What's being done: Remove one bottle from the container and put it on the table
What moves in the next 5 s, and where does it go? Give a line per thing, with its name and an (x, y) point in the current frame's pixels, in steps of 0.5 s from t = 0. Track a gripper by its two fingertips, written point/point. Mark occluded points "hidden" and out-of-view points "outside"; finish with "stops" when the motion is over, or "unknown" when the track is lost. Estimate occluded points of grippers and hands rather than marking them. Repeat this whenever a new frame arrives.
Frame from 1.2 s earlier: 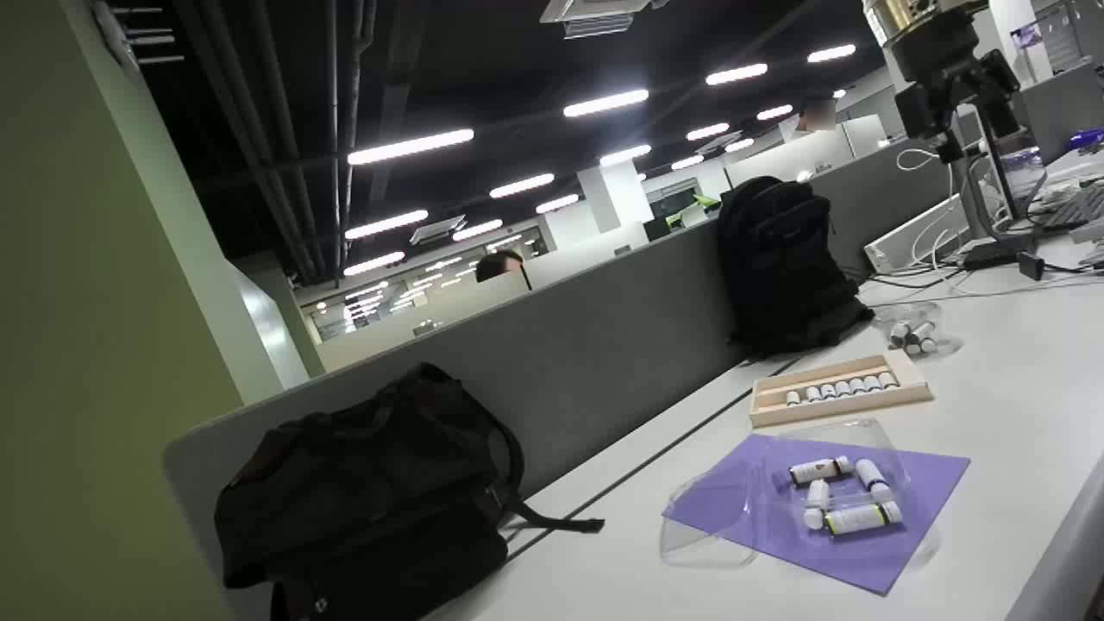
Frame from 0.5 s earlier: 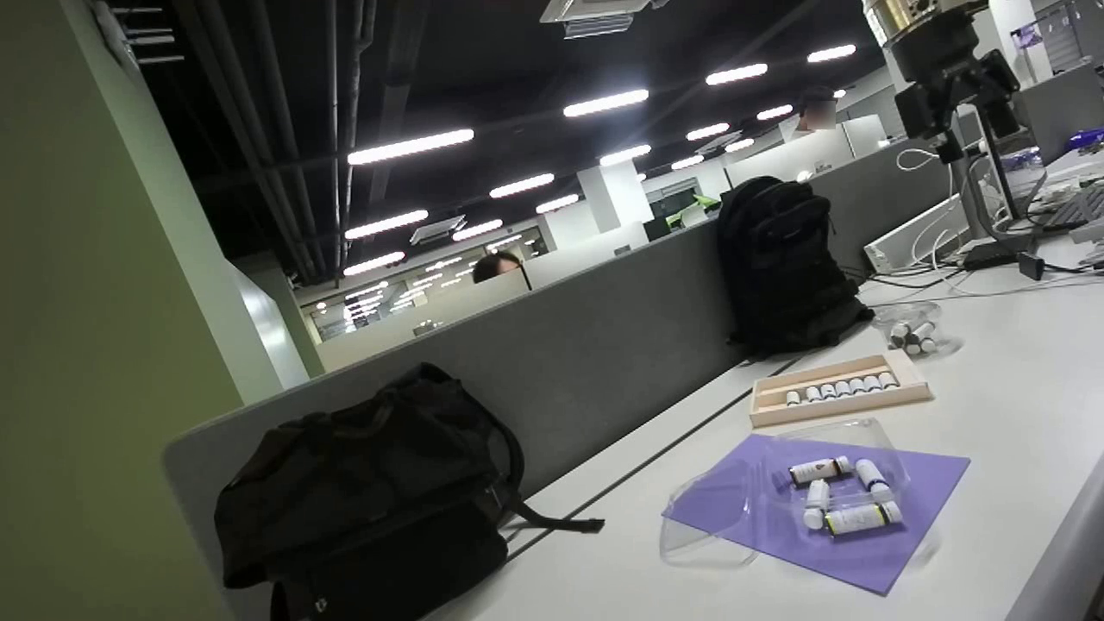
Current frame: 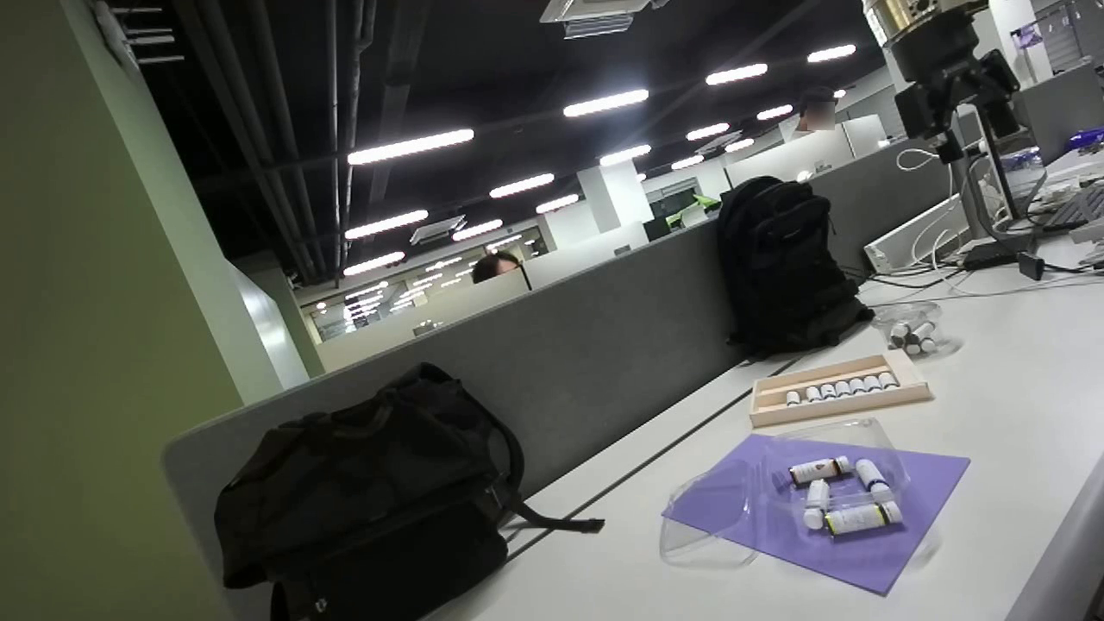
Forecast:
small white bottle: (873, 480) (873, 480) (873, 480) (873, 480) (873, 480) (873, 480) (873, 480) (866, 481) (854, 484) (842, 487) (824, 470)
gripper: (1004, 133)/(956, 158) (989, 143)/(940, 166) (877, 254)/(825, 272) (822, 337)/(762, 354) (826, 336)/(766, 353) (836, 405)/(770, 422) (861, 444)/(793, 464) (879, 465)/(812, 486) (877, 478)/(811, 498) (857, 493)/(824, 504) (840, 480)/(820, 487)

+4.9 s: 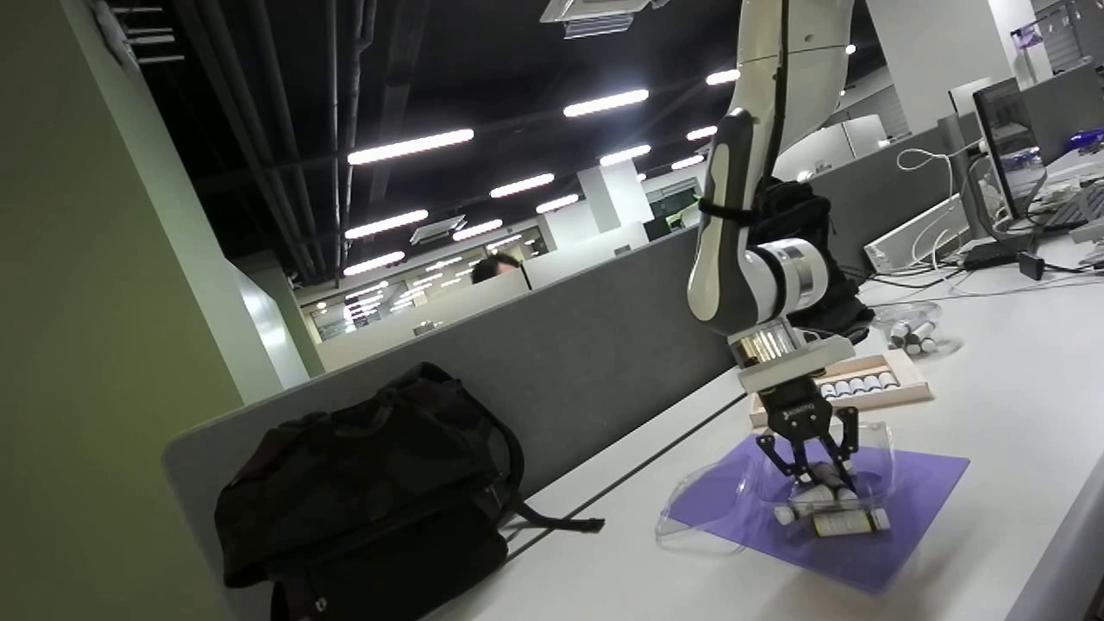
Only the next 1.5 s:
small white bottle: (835, 485) (796, 430) (802, 390) (831, 394)
gripper: (849, 491)/(828, 497) (808, 435)/(788, 440) (815, 394)/(795, 398) (848, 394)/(828, 398)

